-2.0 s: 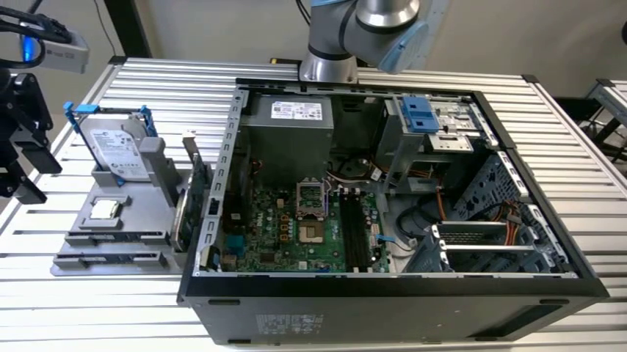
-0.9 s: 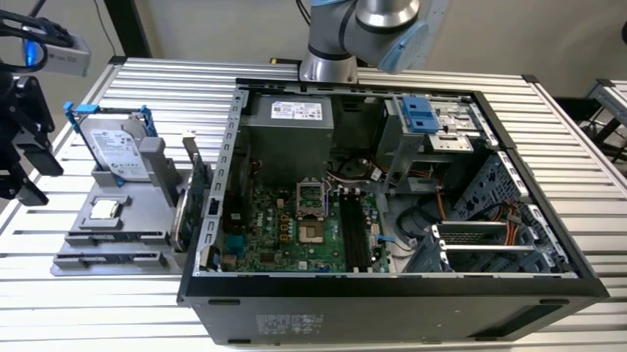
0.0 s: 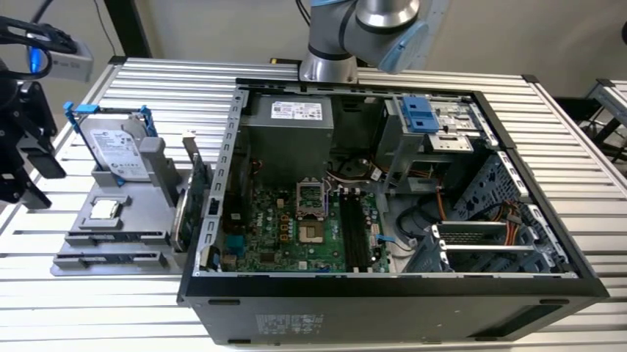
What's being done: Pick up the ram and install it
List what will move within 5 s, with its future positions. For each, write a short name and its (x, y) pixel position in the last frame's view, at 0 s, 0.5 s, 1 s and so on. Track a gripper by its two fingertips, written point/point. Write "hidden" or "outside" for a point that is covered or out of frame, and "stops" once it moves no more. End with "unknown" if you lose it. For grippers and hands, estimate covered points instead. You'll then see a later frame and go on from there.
gripper: (57, 158)/(26, 222) (59, 160)/(27, 223) (60, 162)/(29, 225) (62, 164)/(31, 227) (63, 165)/(33, 228) (64, 167)/(35, 230) (66, 169)/(36, 231) (67, 170)/(38, 232) (68, 172)/(39, 234) stops

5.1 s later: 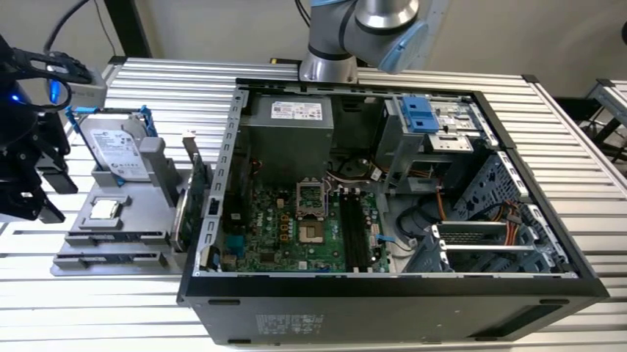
gripper: (70, 174)/(42, 236) (72, 176)/(44, 238) (73, 178)/(46, 239) (74, 179)/(47, 240) (75, 180)/(48, 242) (75, 181)/(49, 242) (75, 181)/(49, 242) (76, 182)/(50, 243) (78, 184)/(52, 245) (80, 187)/(55, 247) (82, 189)/(57, 249)

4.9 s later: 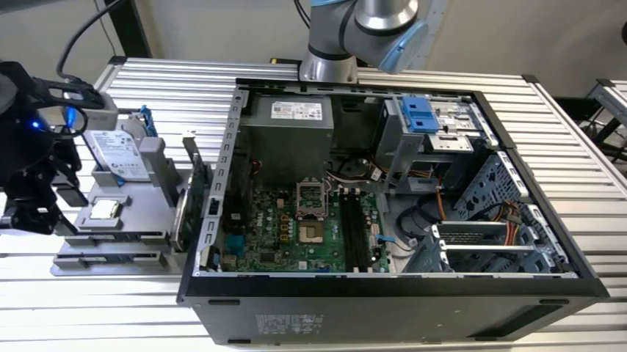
gripper: (81, 189)/(57, 249) (83, 190)/(59, 250) (84, 192)/(60, 252) (85, 193)/(61, 253) (85, 197)/(62, 257) (87, 203)/(64, 263) (89, 210)/(67, 270) (92, 214)/(70, 274) (97, 217)/(72, 277) (101, 217)/(78, 275) (104, 219)/(83, 276)

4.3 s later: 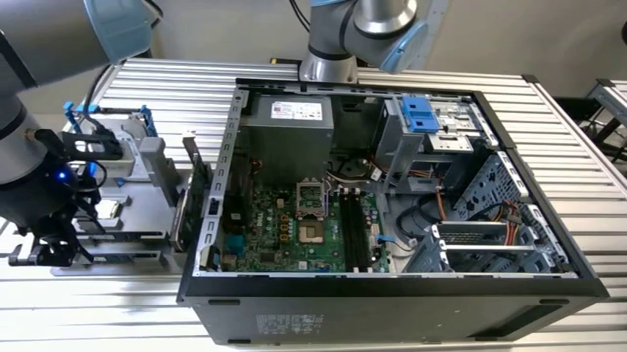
gripper: (100, 218)/(75, 277) (104, 217)/(81, 275) (105, 221)/(85, 277) (106, 224)/(87, 280) (107, 227)/(89, 283) (108, 228)/(90, 284) (108, 229)/(90, 285) (108, 229)/(90, 285) (107, 234)/(92, 281) (104, 259)/(104, 259) (104, 259)/(104, 259)

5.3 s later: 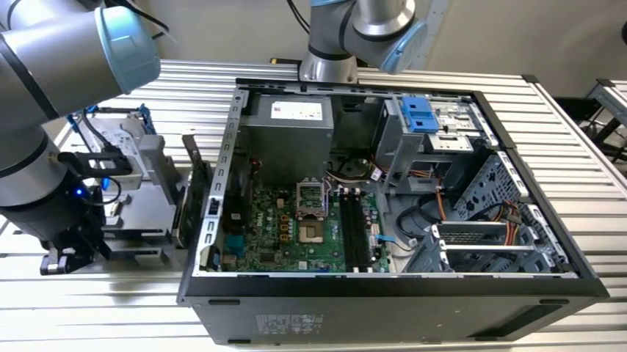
RAM stick: (109, 255) (108, 254) (106, 253) (105, 252) (104, 251) (102, 251) (100, 249) (98, 247) (96, 245) stops
gripper: (104, 259)/(104, 259) (104, 259)/(104, 259) (104, 259)/(104, 259) (103, 258)/(103, 258) (101, 256)/(101, 256) (100, 255)/(100, 255) (98, 253)/(98, 253) (96, 251)/(96, 251) (94, 249)/(94, 249) stops

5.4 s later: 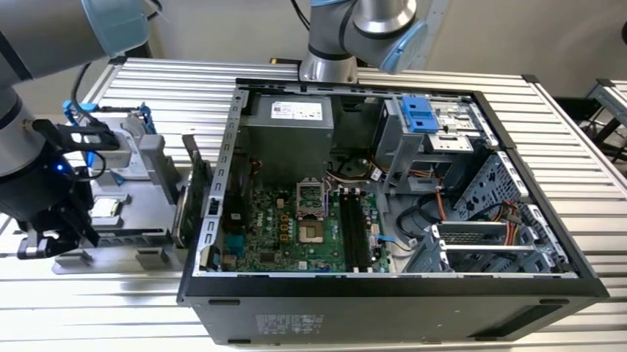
RAM stick: (94, 241) (92, 239) (91, 237) (90, 235) (89, 232) (87, 230) (86, 228) (85, 225) (84, 223) stops
gripper: (91, 246)/(91, 246) (90, 244)/(90, 244) (88, 241)/(88, 241) (86, 239)/(86, 239) (84, 236)/(84, 236) (82, 234)/(82, 234) (80, 232)/(80, 232) (79, 229)/(79, 229) (77, 227)/(77, 227) stops

